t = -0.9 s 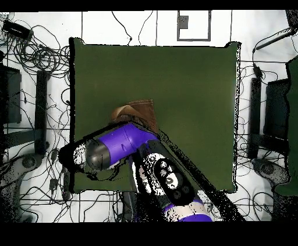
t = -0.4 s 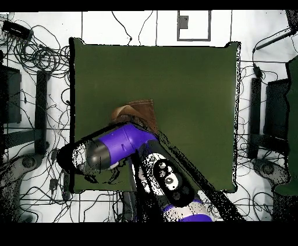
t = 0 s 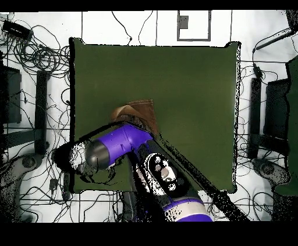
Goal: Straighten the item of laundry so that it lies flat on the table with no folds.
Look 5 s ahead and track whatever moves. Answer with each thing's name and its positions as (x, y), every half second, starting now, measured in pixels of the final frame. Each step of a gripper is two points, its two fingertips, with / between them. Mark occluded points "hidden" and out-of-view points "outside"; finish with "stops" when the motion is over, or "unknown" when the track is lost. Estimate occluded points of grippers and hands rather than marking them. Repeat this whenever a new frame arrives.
blue denim jeans: (127, 139) (121, 145) stops
gripper: (103, 171)/(103, 171) (97, 170)/(103, 165) (92, 164)/(100, 157) (91, 159)/(99, 151) (96, 142)/(104, 135) (115, 130)/(120, 121) (132, 132)/(136, 121) (130, 135)/(132, 125) (129, 139)/(130, 129) (132, 145)/(134, 135) (133, 152)/(134, 142)

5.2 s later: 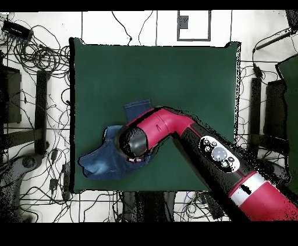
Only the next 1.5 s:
gripper: (136, 156)/(136, 147) (139, 161)/(140, 151) (146, 160)/(146, 151) (147, 162)/(146, 153)

